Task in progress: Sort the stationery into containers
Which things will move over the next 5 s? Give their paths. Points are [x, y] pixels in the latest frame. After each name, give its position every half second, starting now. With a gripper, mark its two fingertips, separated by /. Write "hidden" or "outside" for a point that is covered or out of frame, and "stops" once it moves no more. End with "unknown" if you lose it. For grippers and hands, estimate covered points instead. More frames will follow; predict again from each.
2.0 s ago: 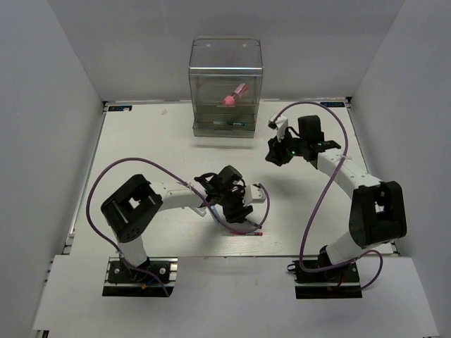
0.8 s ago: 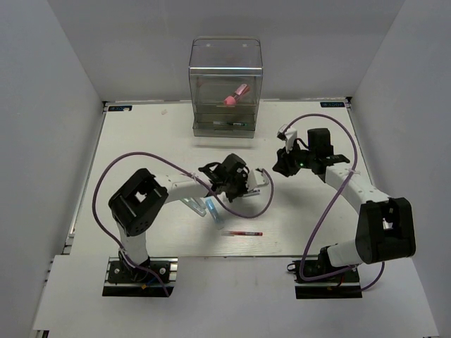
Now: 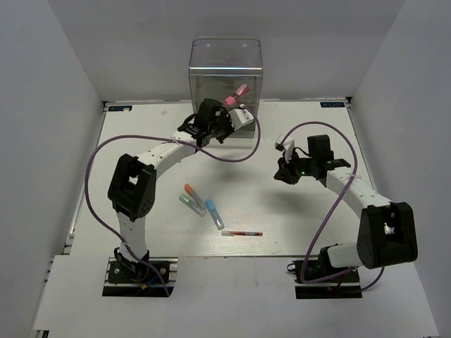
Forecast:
red pen: [242, 233] [242, 233] [242, 233] [242, 233] [242, 233] [242, 233] [246, 232] [253, 228] hidden hidden hidden
robot's left gripper: [232, 129]/[232, 129] [230, 115]/[230, 116] [224, 112]/[227, 117] [217, 110]/[226, 124] [193, 142]/[213, 146] [175, 176]/[193, 168] [174, 188]/[189, 175] [175, 190]/[189, 176] [177, 190]/[190, 176] stops
robot's right gripper: [274, 176]/[275, 175] [274, 179]/[275, 177] [270, 187]/[274, 177] [258, 205]/[258, 186] [245, 229]/[241, 213] [243, 237]/[241, 225] [240, 229]/[239, 227] [254, 226]/[254, 225] [240, 174]/[240, 173] [229, 129]/[229, 128] [226, 123]/[226, 121]

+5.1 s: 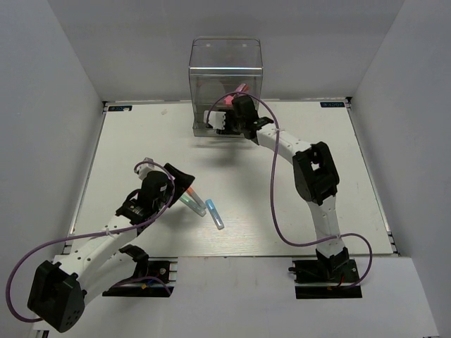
clear middle drawer: [224, 117] [224, 117] [224, 117] [225, 111] [225, 107] [225, 105] stops
robot's left gripper: [180, 191]/[193, 177] [185, 187]/[193, 179] [186, 186]/[197, 175] [191, 184]/[202, 174] [205, 167]/[216, 157] [207, 159]/[216, 149] [217, 143]/[219, 138] [219, 130]/[221, 123] [219, 124]/[221, 120] [220, 122]/[220, 122] [219, 136]/[219, 136]
robot's right gripper: [228, 126]/[229, 117] [223, 126]/[223, 126] [225, 142]/[225, 142] [229, 131]/[229, 131] [232, 121]/[232, 121] [236, 119]/[236, 119] [246, 150]/[248, 145] [263, 171]/[263, 171] stops

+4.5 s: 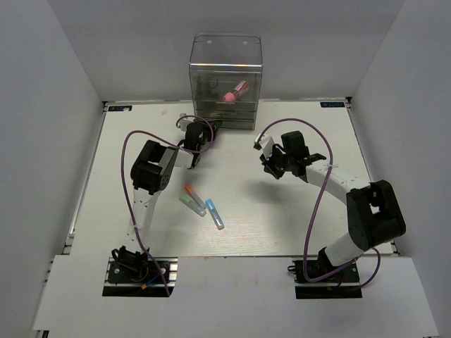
blue highlighter: [215, 214] [215, 214] [215, 214] [215, 214] hidden hidden hidden hidden hidden hidden [233, 130]
clear bottom drawer: [225, 112] [225, 123] [225, 128] stops
robot's left gripper: [220, 122]/[220, 122] [219, 136]/[219, 136] [220, 147]/[225, 137] [203, 156]/[213, 144] [173, 195]/[182, 177] [169, 214]/[177, 193] [172, 223]/[181, 201] [176, 220]/[185, 199] [176, 222]/[186, 203] [178, 220]/[188, 203] [182, 213]/[193, 198]
robot's right gripper: [265, 170]/[265, 170] [262, 172]/[264, 169] [257, 179]/[267, 163] [244, 183]/[247, 174] [214, 216]/[218, 205] [211, 218]/[217, 206] [215, 209]/[217, 204] [227, 144]/[230, 139] [228, 129]/[229, 124] [232, 130]/[233, 118] [235, 137]/[240, 124]

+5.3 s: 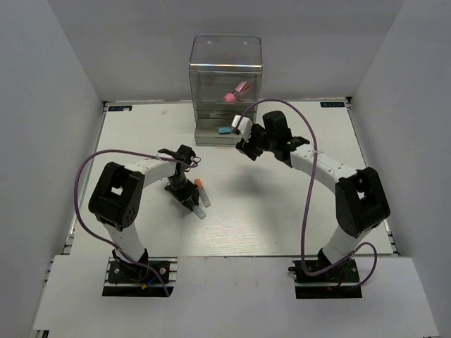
green highlighter: [195, 207] [197, 204] [215, 152] [223, 128] [222, 123] hidden hidden hidden hidden hidden hidden
robot's left gripper: [192, 210]/[196, 206] [195, 202]/[200, 199] [219, 137]/[223, 134] [221, 131]/[224, 126] [220, 127]/[223, 116] [212, 133]/[219, 123] [166, 178]/[182, 164] [149, 201]/[163, 184] [151, 206]/[165, 189] [154, 205]/[168, 189] [158, 203]/[171, 186]
robot's right gripper: [240, 151]/[246, 138] [249, 160]/[256, 147] [253, 163]/[260, 152] [256, 166]/[263, 155] [254, 170]/[262, 155] [239, 177]/[243, 164] [207, 189]/[212, 175] [198, 200]/[207, 186] [200, 195]/[205, 187] [217, 184]/[219, 180] [225, 137]/[226, 133]

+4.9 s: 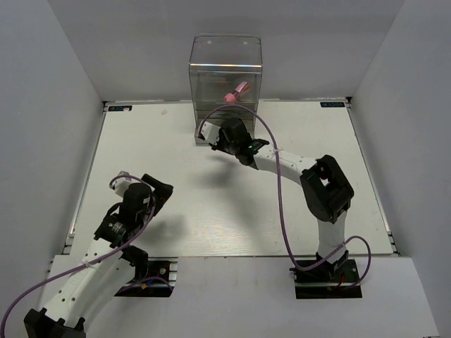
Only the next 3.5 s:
clear bottom drawer: [225, 128] [225, 128] [225, 128] [225, 128] [225, 128] [225, 121] [225, 112] [226, 111]
robot's right gripper: [224, 143]/[226, 138] [228, 128]/[229, 123] [228, 128]/[232, 116] [226, 135]/[226, 135] [227, 146]/[227, 146] [233, 134]/[233, 134] [238, 127]/[238, 127] [238, 127]/[238, 127]

